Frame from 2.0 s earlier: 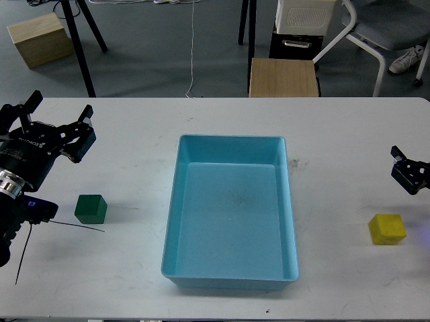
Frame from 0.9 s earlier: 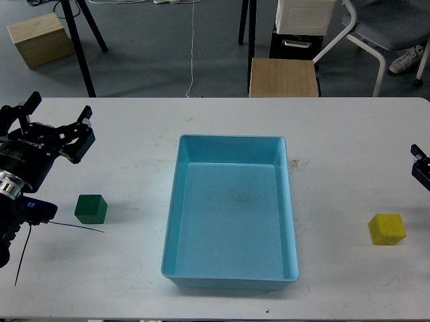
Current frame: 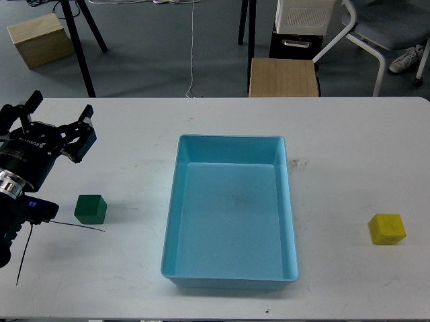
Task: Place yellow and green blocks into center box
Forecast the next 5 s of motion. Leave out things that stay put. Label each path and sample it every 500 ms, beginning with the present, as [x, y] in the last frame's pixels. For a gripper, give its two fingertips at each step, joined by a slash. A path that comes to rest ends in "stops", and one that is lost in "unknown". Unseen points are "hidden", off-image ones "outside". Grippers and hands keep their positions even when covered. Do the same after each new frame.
left gripper: [38, 93]/[89, 107] [40, 97]/[91, 110] [35, 100]/[86, 114] [33, 101]/[84, 114] [32, 100]/[83, 114] stops
right gripper: outside outside outside [425, 162]/[429, 160] [408, 183]/[423, 184] [387, 203]/[404, 206] [388, 218]/[404, 220] [392, 223]/[408, 225] [393, 224]/[409, 227] [384, 225]/[399, 227] [383, 224]/[397, 227]

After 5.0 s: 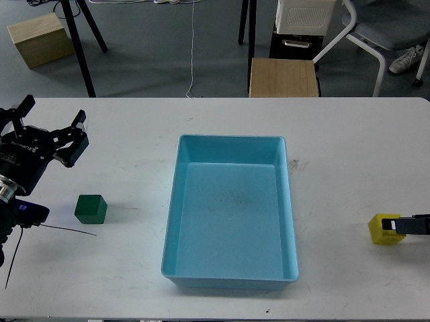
yellow block: [387, 229] [387, 229] [387, 229] [387, 229] [387, 229] [385, 214] [380, 184] [376, 154] [337, 135] [295, 156] [253, 176]
left gripper: [31, 97]/[82, 112] [30, 95]/[81, 110] [29, 94]/[81, 109] [28, 93]/[80, 109] [27, 93]/[79, 108] [27, 93]/[79, 107] [26, 93]/[78, 108] [26, 93]/[77, 108] [20, 92]/[73, 107] stops
right gripper: [383, 224]/[397, 227] [380, 226]/[393, 229] [377, 228]/[391, 230] [374, 226]/[387, 228] [374, 226]/[385, 228] [373, 210]/[384, 213] [372, 180]/[384, 184] [371, 150]/[384, 154] [332, 130]/[345, 134] [289, 151]/[299, 154] [246, 172]/[253, 174]

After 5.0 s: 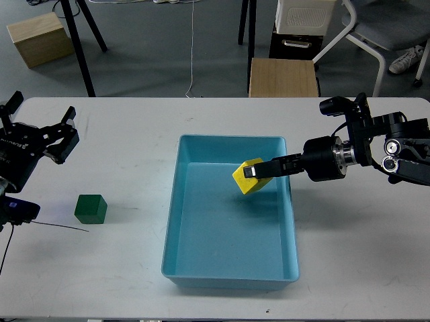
yellow block: [252, 176] [246, 178] [236, 210] [234, 216] stops
left gripper: [19, 94]/[72, 109] [19, 93]/[72, 108] [19, 93]/[72, 108] [18, 92]/[71, 107] [15, 91]/[69, 106] [16, 92]/[69, 107] [13, 92]/[67, 106] [2, 74]/[44, 84] [4, 15]/[28, 31] [28, 79]/[55, 78] [45, 182]/[59, 175]
right gripper: [245, 172]/[251, 175] [238, 174]/[244, 177] [228, 179]/[241, 178] [231, 147]/[245, 145] [321, 57]/[339, 58] outside [427, 142]/[429, 141] [420, 141]/[429, 141] [420, 138]/[429, 138] [415, 139]/[429, 139] [415, 140]/[429, 140]

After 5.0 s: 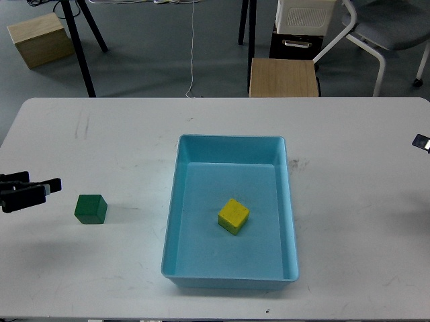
green block: [91, 209] [91, 209] [91, 209] [91, 209] [91, 209] [91, 209] [93, 209] [93, 209] [91, 207] [93, 189] [130, 159]
left gripper: [47, 193]/[59, 184] [19, 222]/[29, 217] [71, 204]/[80, 200] [101, 193]/[108, 190] [100, 206]/[106, 201] [105, 211]/[109, 205] [108, 214]/[111, 208] [108, 214]/[112, 209] [101, 213]/[104, 206] [102, 191]/[105, 188] [140, 152]/[138, 160]
right gripper: [415, 140]/[429, 140] [416, 140]/[429, 140] [410, 144]/[428, 148] [408, 147]/[427, 153] [407, 145]/[427, 151] [409, 144]/[428, 150] [409, 142]/[429, 148] [410, 141]/[429, 147] [411, 141]/[429, 147] [409, 142]/[429, 148] outside

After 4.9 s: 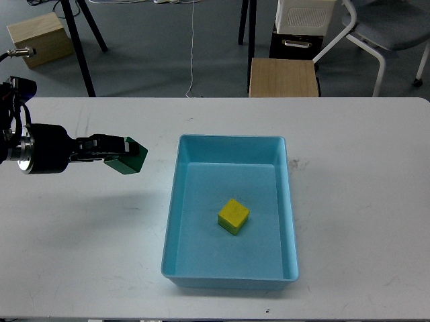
green block: [127, 156] [143, 176] [168, 184] [192, 193] [218, 190] [223, 187] [226, 192] [230, 197] [237, 194] [243, 191] [246, 192]
left gripper: [138, 149]/[136, 157] [152, 168]/[150, 177] [177, 175]/[175, 185] [201, 184]/[199, 194] [229, 184]/[226, 192] [235, 181]/[232, 189] [238, 187]/[235, 195] [242, 191]/[240, 199] [248, 188]/[246, 197] [254, 186]/[252, 194] [257, 186]/[254, 194]

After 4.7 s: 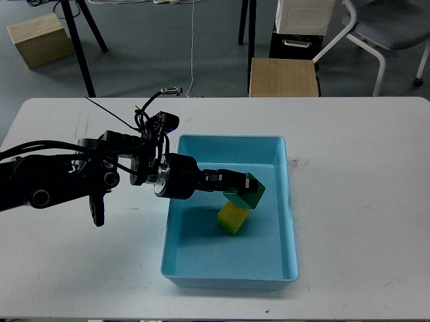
green block: [245, 191] [246, 192] [248, 196] [253, 223] [260, 239] [264, 252] stops
left gripper: [257, 186]/[254, 194] [258, 187]/[254, 195] [259, 187]/[254, 193] [209, 126]/[207, 128] [141, 54]/[150, 56] [43, 0]/[67, 27] [20, 2]/[36, 26] [0, 4]/[9, 24] [1, 18]/[42, 37] [31, 55]/[81, 77] [77, 63]/[123, 87]
right gripper: outside outside outside outside outside outside outside outside outside [420, 72]/[429, 52] [363, 85]/[410, 67]

